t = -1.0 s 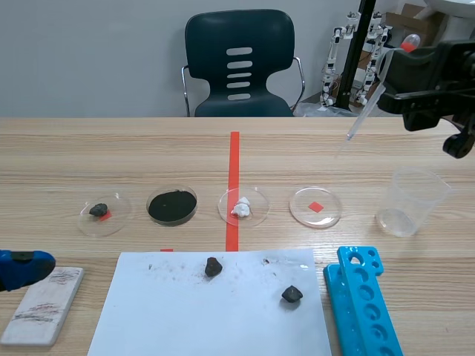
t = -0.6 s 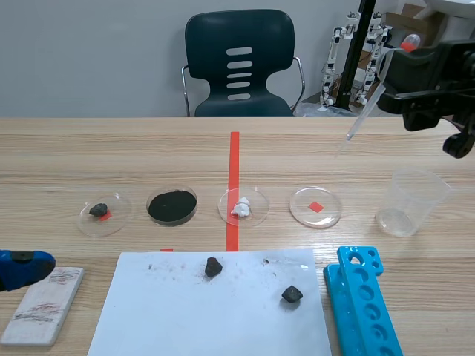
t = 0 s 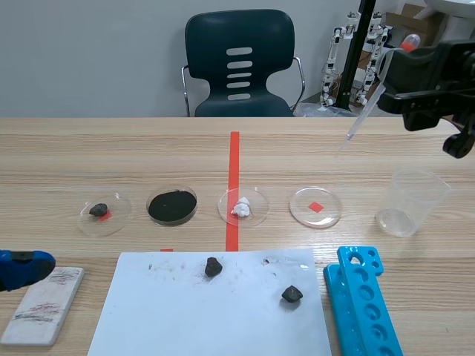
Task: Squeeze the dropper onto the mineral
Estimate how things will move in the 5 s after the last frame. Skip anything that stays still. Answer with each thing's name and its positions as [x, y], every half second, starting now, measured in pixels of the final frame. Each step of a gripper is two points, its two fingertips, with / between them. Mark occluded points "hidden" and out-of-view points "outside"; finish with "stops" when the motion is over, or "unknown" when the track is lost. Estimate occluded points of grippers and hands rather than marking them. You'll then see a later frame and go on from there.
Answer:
clear plastic dropper with red band: [380, 90] [331, 106] [298, 124] [276, 134] [251, 146] [243, 157] [248, 159] stops
robot's right gripper: [383, 67]/[395, 66] [330, 86]/[340, 84] [298, 105]/[307, 104] [273, 120]/[281, 119] [251, 127]/[259, 126] [238, 147]/[246, 145] [243, 146]/[251, 144] [244, 146]/[250, 144] [252, 143]/[254, 143] stops

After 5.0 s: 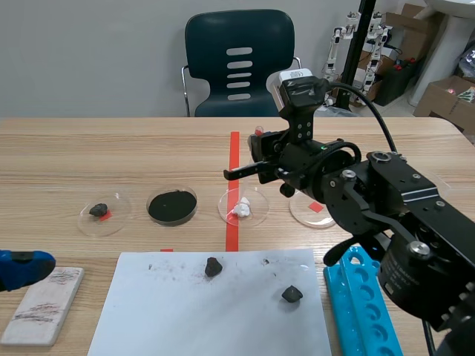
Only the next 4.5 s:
clear plastic dropper with red band: [252, 159] [252, 167] [275, 131] [291, 143] [293, 152] stops
robot's right gripper: [252, 143]/[254, 143] [252, 149]/[253, 148] [277, 110]/[279, 109] [292, 110]/[294, 109] [296, 127]/[298, 126] stops

